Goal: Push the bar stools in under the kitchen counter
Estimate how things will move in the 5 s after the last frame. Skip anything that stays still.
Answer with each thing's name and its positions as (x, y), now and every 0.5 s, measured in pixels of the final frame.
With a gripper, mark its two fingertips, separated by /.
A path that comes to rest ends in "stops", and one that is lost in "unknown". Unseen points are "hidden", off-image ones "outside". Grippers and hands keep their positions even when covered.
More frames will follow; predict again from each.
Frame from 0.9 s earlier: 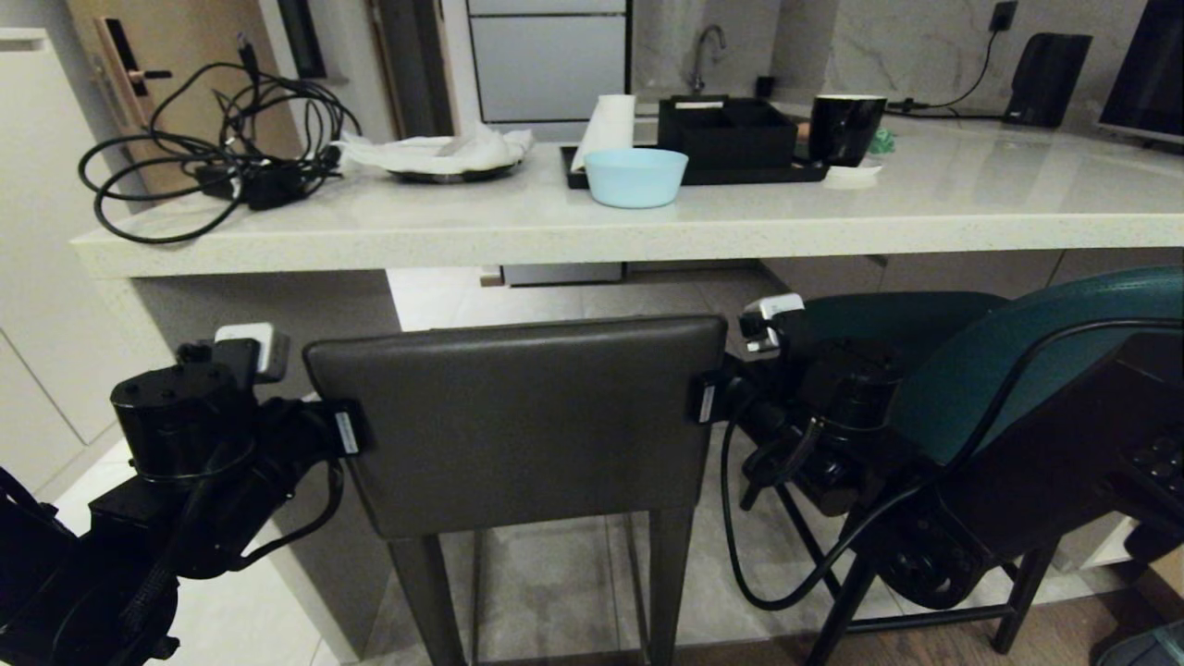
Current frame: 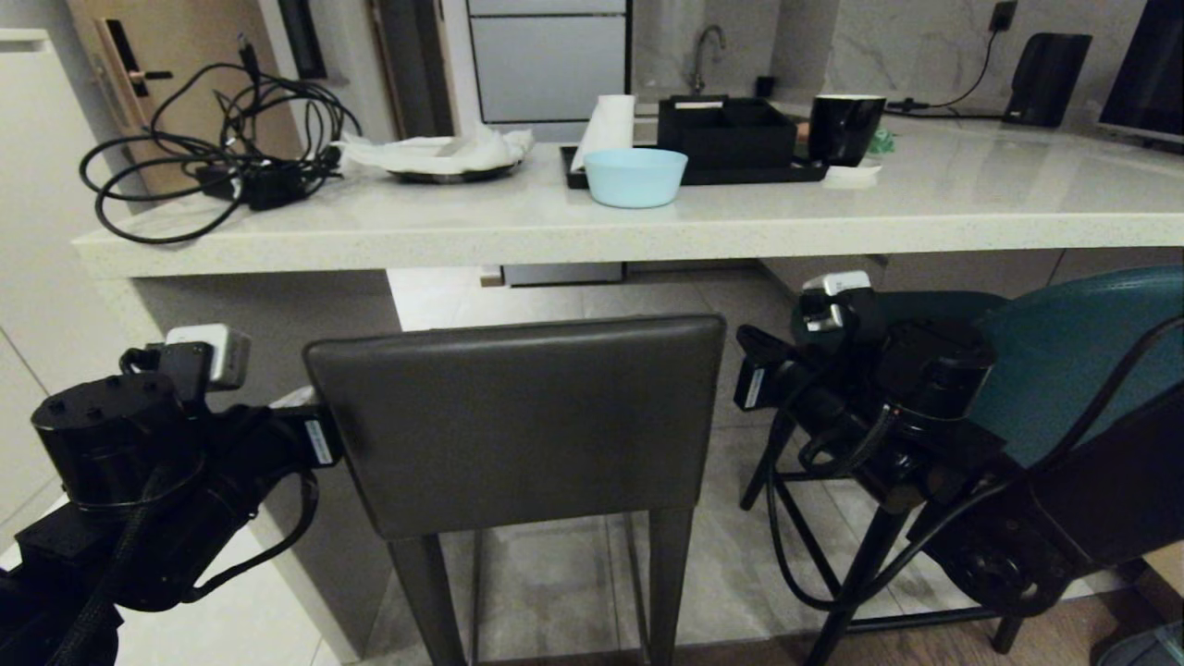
robot's left gripper: (319, 379)/(322, 379) (253, 373)/(257, 373) (89, 352)/(94, 352) outside outside outside outside outside stops
robot's right gripper: (744, 317)/(745, 317) (825, 303)/(827, 303) (1044, 252)/(1046, 252) outside outside outside outside outside stops

